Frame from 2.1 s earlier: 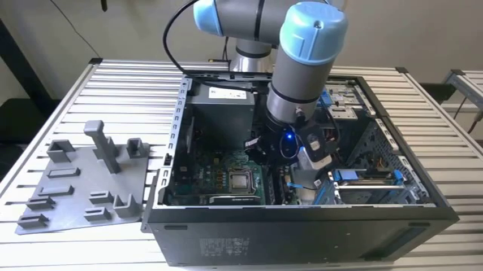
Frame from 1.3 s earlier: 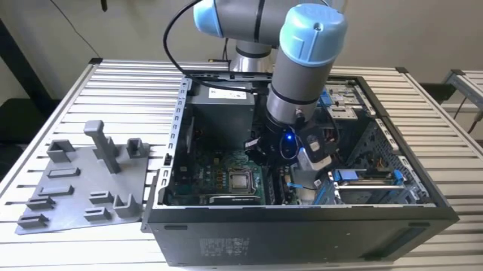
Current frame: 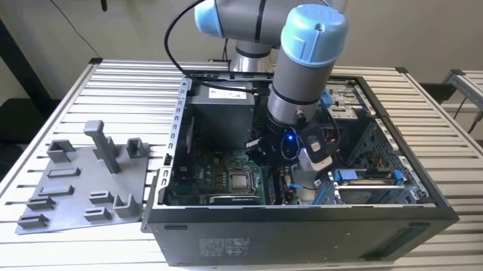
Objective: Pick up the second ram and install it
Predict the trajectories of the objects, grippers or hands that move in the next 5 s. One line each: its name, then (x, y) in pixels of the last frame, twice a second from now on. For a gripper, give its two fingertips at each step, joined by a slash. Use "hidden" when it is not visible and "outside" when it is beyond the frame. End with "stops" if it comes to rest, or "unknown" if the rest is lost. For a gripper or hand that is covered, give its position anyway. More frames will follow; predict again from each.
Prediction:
gripper: (273, 173)/(271, 173) (273, 174)/(271, 174) (275, 172)/(270, 172) (277, 166)/(271, 166) (279, 159)/(273, 159) (280, 155)/(273, 155) stops

